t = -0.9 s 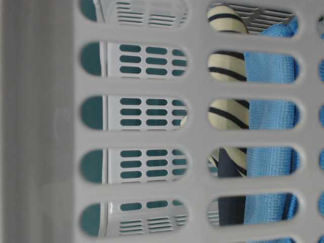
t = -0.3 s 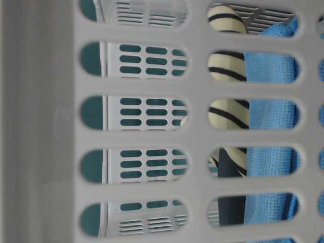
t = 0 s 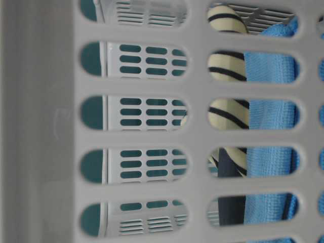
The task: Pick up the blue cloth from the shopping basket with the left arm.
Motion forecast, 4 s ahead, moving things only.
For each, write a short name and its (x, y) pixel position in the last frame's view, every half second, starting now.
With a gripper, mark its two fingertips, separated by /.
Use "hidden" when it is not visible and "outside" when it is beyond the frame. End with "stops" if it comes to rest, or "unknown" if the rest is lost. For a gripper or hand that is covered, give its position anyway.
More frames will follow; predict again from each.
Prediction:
blue cloth: (281, 133) (281, 133) (281, 133) (278, 135) (222, 122) (39, 134) (39, 133) (53, 167) (67, 186)
black-fingered gripper: outside (139, 162)/(139, 172) (261, 121)/(258, 135) (267, 124)/(264, 135) (163, 108)/(162, 119) outside outside outside outside

